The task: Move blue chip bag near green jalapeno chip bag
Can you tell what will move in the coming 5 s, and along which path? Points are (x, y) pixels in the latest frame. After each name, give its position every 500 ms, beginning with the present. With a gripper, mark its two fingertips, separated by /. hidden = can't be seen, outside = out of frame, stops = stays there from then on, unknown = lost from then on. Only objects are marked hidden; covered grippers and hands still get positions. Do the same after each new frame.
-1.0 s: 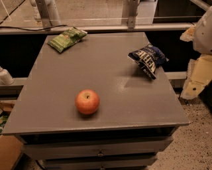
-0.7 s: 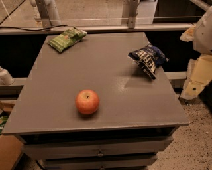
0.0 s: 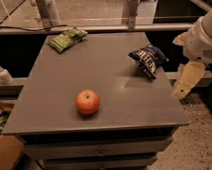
blue chip bag: (148, 60) (148, 60) (148, 60) (148, 60) (148, 60) (146, 59) (143, 58) (141, 56) (139, 52) (132, 48) (122, 41)
robot gripper: (176, 97)/(174, 42) (161, 90)/(165, 42) (149, 82)/(158, 40) (143, 77)/(154, 39) (137, 75)/(147, 41) (137, 69)/(144, 44) (136, 63)/(141, 46) (136, 58)/(139, 47) (134, 55)/(137, 43) (128, 51)/(131, 38) (118, 45)/(122, 32)

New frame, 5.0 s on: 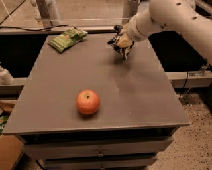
blue chip bag: (122, 41) (110, 36) (102, 34) (96, 34) (90, 35) (88, 37) (87, 39) (87, 40) stops
robot gripper: (118, 45)/(122, 32) (106, 40)/(110, 27) (99, 38)/(102, 25) (92, 37)/(95, 25) (86, 38)/(89, 26) (84, 41)/(87, 29) (82, 45)/(87, 29) (81, 49)/(87, 27) (79, 54)/(88, 25) (82, 56)/(94, 21) (92, 53)/(105, 18)

